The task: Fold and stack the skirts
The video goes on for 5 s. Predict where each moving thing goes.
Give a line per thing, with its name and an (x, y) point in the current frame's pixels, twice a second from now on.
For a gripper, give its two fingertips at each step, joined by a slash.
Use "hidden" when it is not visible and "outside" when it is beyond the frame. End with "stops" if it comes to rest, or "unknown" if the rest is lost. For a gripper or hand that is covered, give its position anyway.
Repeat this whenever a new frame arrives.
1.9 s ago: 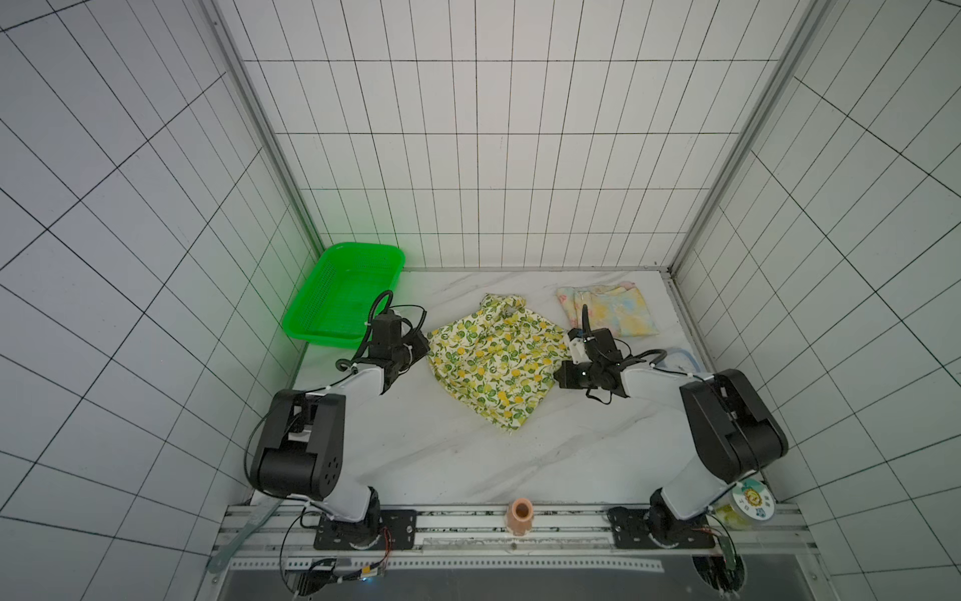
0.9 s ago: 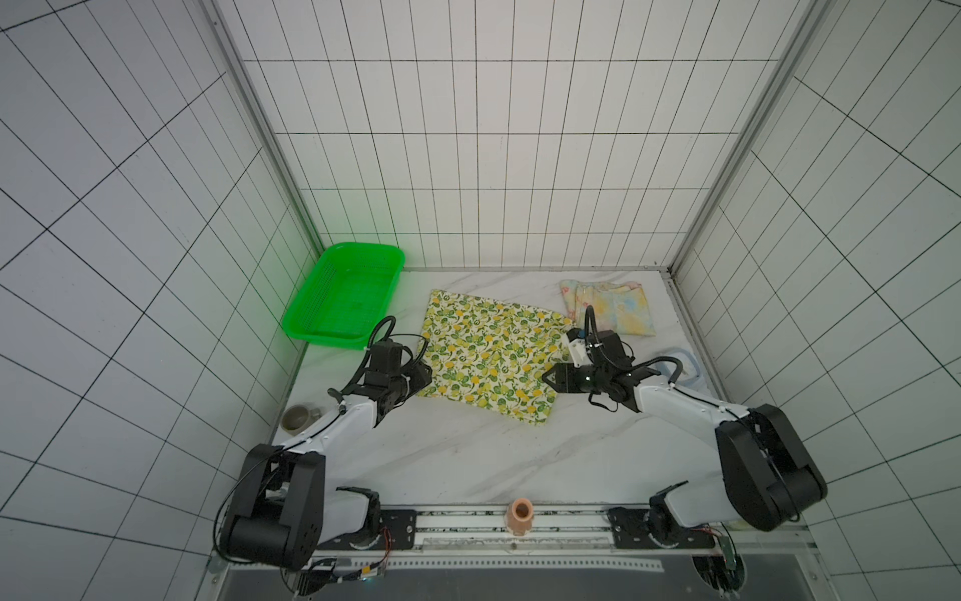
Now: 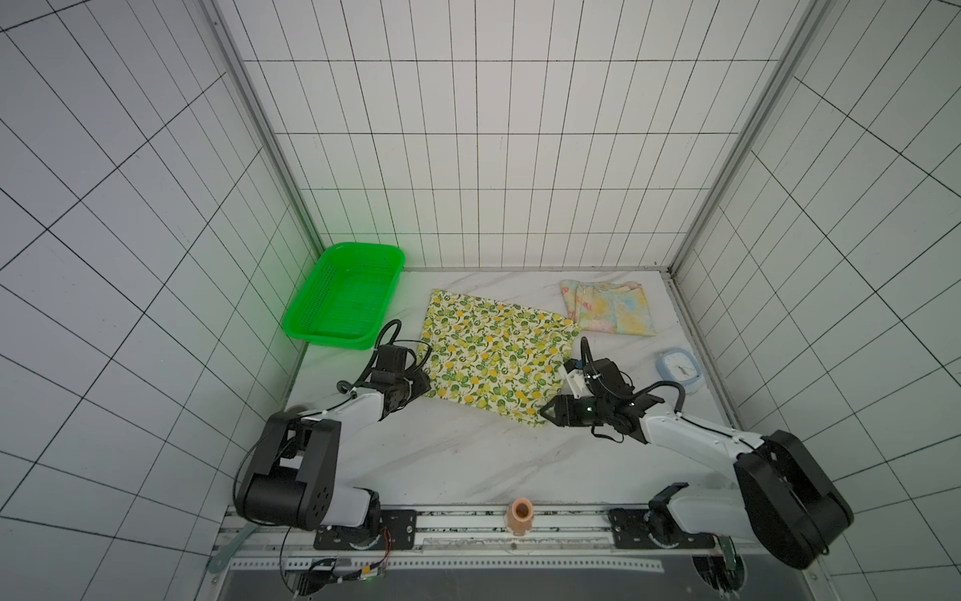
lemon-print skirt: (493, 355) (497, 357) (498, 363) (495, 371) (495, 373) (495, 373) (496, 373) (497, 373) (492, 340) (481, 322) (479, 312)
robot's left gripper: (414, 388)/(429, 380) (416, 387)/(430, 378) (418, 401)/(432, 392) (411, 414)/(428, 405) (403, 414)/(420, 405) (410, 413)/(418, 409) (419, 410)/(420, 410) (423, 412)/(424, 411) (421, 359)/(422, 359) (391, 283)/(392, 282) (390, 252)/(391, 251)
robot's right gripper: (540, 413)/(555, 414) (539, 418)/(547, 420) (557, 424)/(560, 424) (559, 419)/(571, 420) (551, 419)/(562, 420) (548, 424)/(559, 426) (547, 430)/(558, 433) (550, 432)/(553, 433) (559, 373)/(560, 374) (570, 308)/(571, 308) (569, 274)/(570, 274)

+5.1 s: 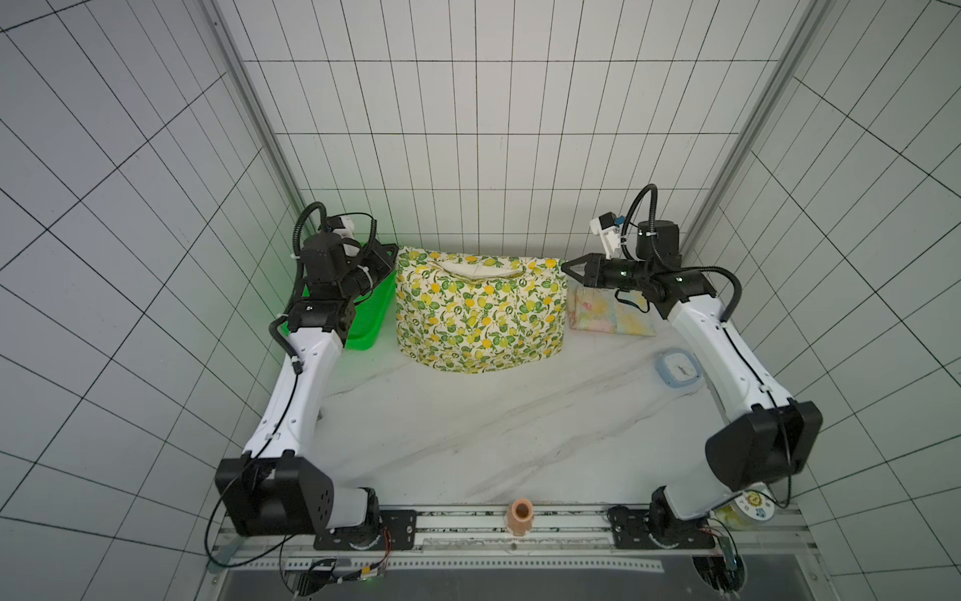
lemon-print skirt: (479, 310) (486, 295) (490, 355) (490, 356) (490, 355) (484, 359) (483, 362) (483, 362) (495, 377) stops
robot's left gripper: (394, 246)/(394, 246) (402, 280)/(402, 279) (417, 393)/(425, 386) (418, 390)/(427, 383) (433, 397)/(440, 393) (442, 427)/(450, 423) (450, 397)/(459, 393) (456, 417)/(464, 415) (488, 438)/(496, 438) (414, 398)/(431, 385) (395, 412)/(407, 398)
robot's right gripper: (565, 265)/(566, 266) (562, 281)/(563, 281) (560, 372)/(569, 376) (546, 372)/(555, 374) (548, 382)/(555, 384) (546, 366)/(551, 367) (557, 350)/(564, 351) (562, 353)/(569, 354) (555, 377)/(562, 377) (529, 407)/(536, 405) (517, 401)/(523, 400)

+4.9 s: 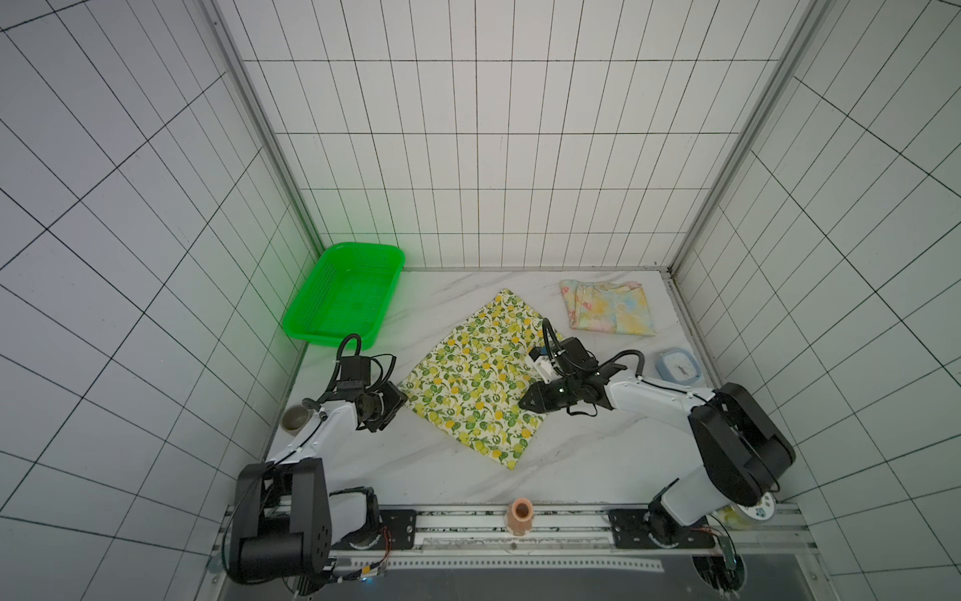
robot's left gripper: (395, 413)/(407, 398) (392, 405)/(402, 394) (393, 397)/(400, 389) (396, 396)/(396, 395) (397, 389)/(397, 389) (398, 387)/(398, 387) (398, 388)/(399, 387) (398, 386)/(398, 385) (397, 372)/(397, 371) (393, 350)/(393, 350) (382, 345)/(383, 345)
robot's right gripper: (519, 406)/(526, 405) (517, 408)/(523, 407) (517, 408)/(523, 407) (520, 410)/(527, 408) (505, 438)/(517, 427) (501, 460)/(511, 446) (496, 464)/(506, 448) (497, 466)/(504, 453) (500, 457)/(501, 455) (494, 440)/(495, 438) (485, 435)/(486, 434)

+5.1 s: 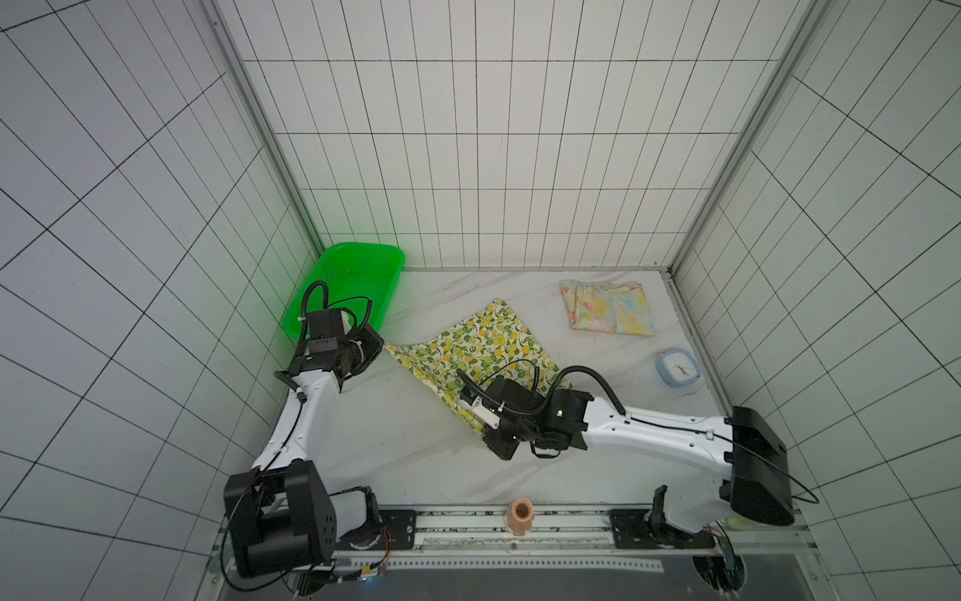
lemon-print skirt: (482, 371) (473, 373) (461, 383) (452, 393) (447, 398) (452, 396) (455, 392) (460, 387) (465, 385) (468, 385) (473, 383)
robot's left gripper: (381, 341)/(381, 340) (370, 345)/(370, 345) (353, 348)/(354, 348) (342, 354)/(343, 353) (372, 336)/(372, 336) (407, 324)/(407, 323) (424, 318)/(425, 317) (437, 307)/(437, 307) (456, 305)/(457, 304) (467, 307)/(467, 307) (473, 308)/(473, 308)
robot's right gripper: (484, 433)/(485, 431) (478, 432)/(479, 430) (458, 449)/(459, 447) (441, 461)/(441, 459) (460, 448)/(461, 446) (484, 432)/(485, 431) (492, 421)/(493, 420) (496, 416)/(497, 415) (505, 416)/(506, 416) (512, 414)/(513, 414) (517, 412)/(517, 412)

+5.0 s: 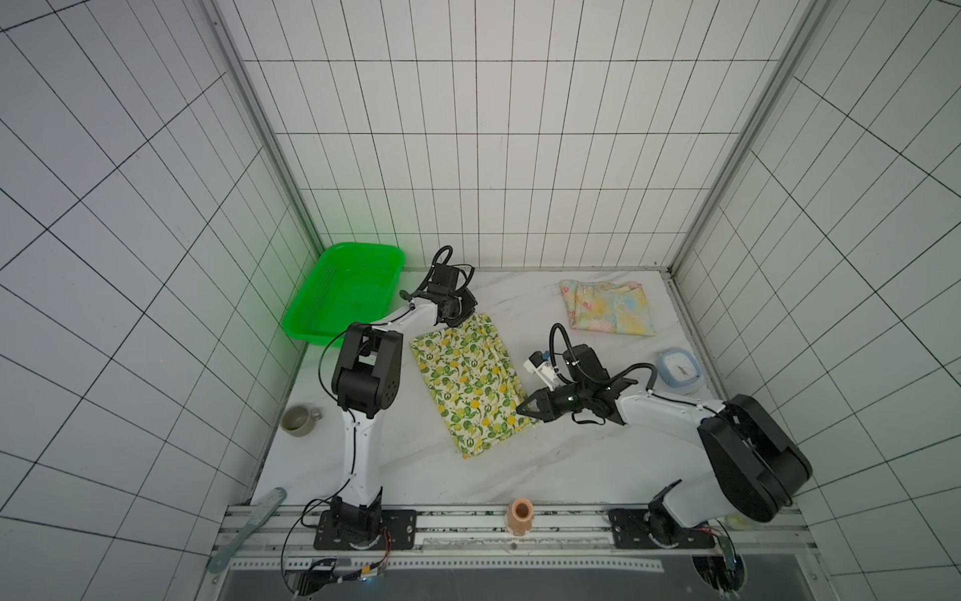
lemon-print skirt: (473, 383) (476, 383) (476, 377) (461, 379) (452, 389) (461, 389) (470, 386) (479, 383) (485, 381) stops
robot's left gripper: (473, 308)/(473, 308) (472, 304)/(473, 304) (420, 287)/(421, 287) (371, 307)/(371, 306) (376, 310)/(376, 309) (434, 303)/(434, 303) (465, 305)/(466, 304) (480, 307)/(480, 307) (490, 306)/(491, 306) (490, 300)/(497, 293) (479, 300)/(487, 292)
robot's right gripper: (517, 412)/(517, 412) (518, 410)/(519, 410) (486, 413)/(487, 412) (459, 436)/(460, 434) (452, 444)/(452, 443) (493, 424)/(493, 424) (513, 417)/(513, 416) (521, 415)/(521, 415) (526, 413)/(527, 413) (531, 414)/(536, 415) (537, 409)/(546, 410)

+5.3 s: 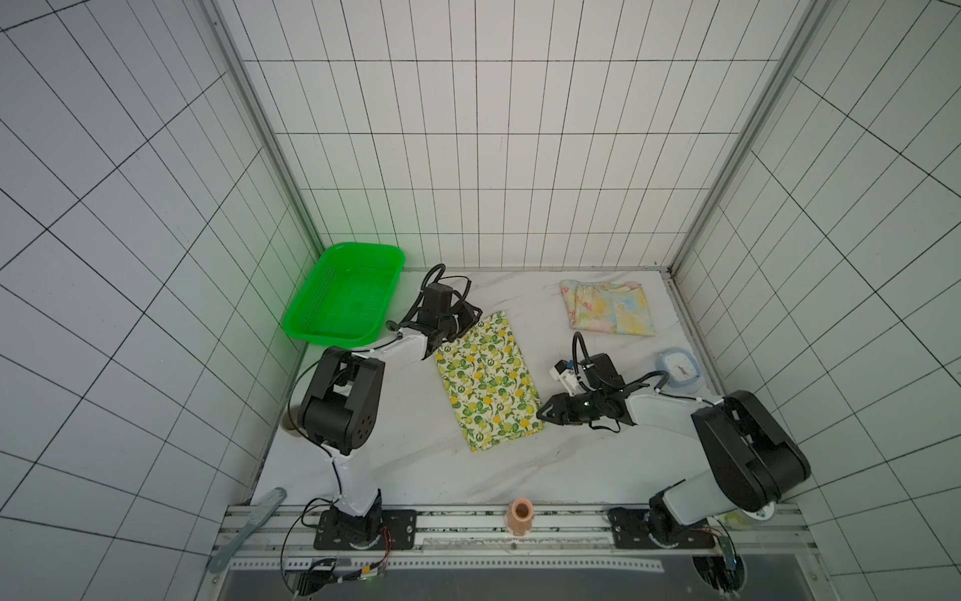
robot's left gripper: (473, 319)/(481, 311) (465, 336)/(473, 330) (462, 355)/(470, 349) (460, 354)/(468, 348) (463, 359)/(471, 354) (468, 369)/(474, 365) (481, 391)/(488, 388) (459, 369)/(465, 364) (444, 393)/(450, 388) (441, 399)/(448, 395) (490, 370)/(497, 368)
robot's right gripper: (536, 416)/(547, 417) (527, 412)/(538, 411) (522, 406)/(534, 405) (527, 407)/(529, 406) (532, 399)/(534, 399) (541, 395)/(542, 395) (546, 367)/(556, 366) (531, 361)/(541, 359) (524, 392)/(532, 391) (523, 397)/(531, 395) (546, 376)/(559, 376)

